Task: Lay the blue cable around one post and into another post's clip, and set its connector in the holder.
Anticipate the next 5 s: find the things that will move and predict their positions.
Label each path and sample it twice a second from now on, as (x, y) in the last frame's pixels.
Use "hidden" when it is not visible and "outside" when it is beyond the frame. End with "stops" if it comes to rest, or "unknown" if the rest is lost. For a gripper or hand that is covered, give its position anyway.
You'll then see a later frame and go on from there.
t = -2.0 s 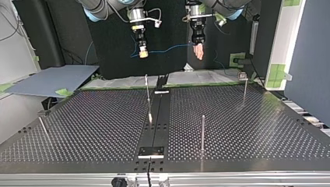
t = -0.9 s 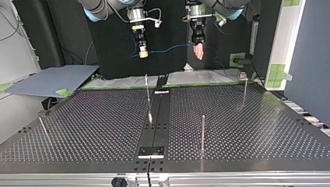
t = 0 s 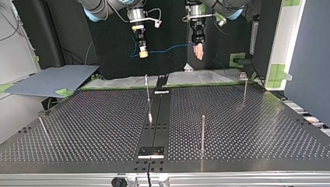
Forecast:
blue cable: (181, 46) (181, 45) (181, 44) (181, 44) (181, 44) (182, 45) (183, 46) (183, 48) (183, 54) (182, 61) (182, 69)
robot's left gripper: (198, 50) (198, 50) (198, 50) (198, 50) (198, 50) (206, 46) (209, 41) (205, 53) (206, 60) (209, 70) (216, 80)
robot's right gripper: (144, 54) (143, 53) (143, 50) (143, 50) (143, 50) (145, 47) (146, 56) (142, 60) (136, 66) (134, 70) (132, 77)

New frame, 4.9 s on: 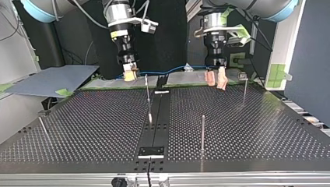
blue cable: (182, 67) (182, 78) (184, 89) (186, 101) (189, 113) (190, 118) (191, 119) (190, 122) (188, 125) (186, 128) (185, 128)
robot's left gripper: (215, 78) (218, 89) (227, 101) (225, 113) (230, 124) (235, 125) (234, 132) (231, 133) (224, 133) (218, 129) (218, 129)
robot's right gripper: (132, 75) (129, 84) (125, 95) (127, 106) (126, 121) (124, 130) (131, 130) (131, 133) (123, 135) (115, 126) (111, 119)

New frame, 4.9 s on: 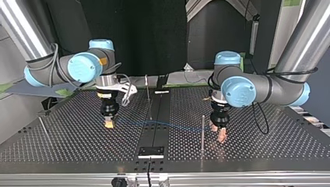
blue cable: (186, 128) (184, 127) (181, 125) (178, 121) (176, 117) (175, 116) (174, 115) (173, 114) (174, 113) (176, 108) (176, 106)
robot's right gripper: (112, 120) (111, 112) (109, 102) (106, 88) (101, 75) (101, 60) (101, 60) (103, 62) (106, 59) (113, 48) (115, 39)

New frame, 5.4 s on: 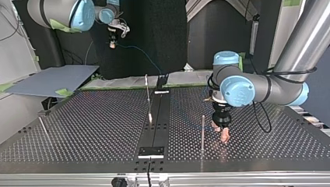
robot's left gripper: (220, 129) (220, 129) (220, 129) (219, 127) (216, 125) (218, 125) (217, 119) (230, 114) (251, 114) (259, 124) (236, 116)
robot's right gripper: (114, 44) (110, 51) (108, 57) (104, 65) (100, 70) stops

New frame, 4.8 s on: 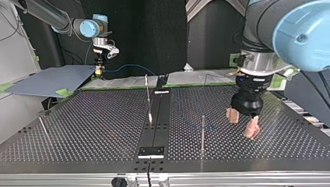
robot's left gripper: (243, 119) (235, 115) (233, 114) (232, 114) (231, 113) (231, 113) (234, 113) (244, 113) (241, 113) (215, 104) (192, 88)

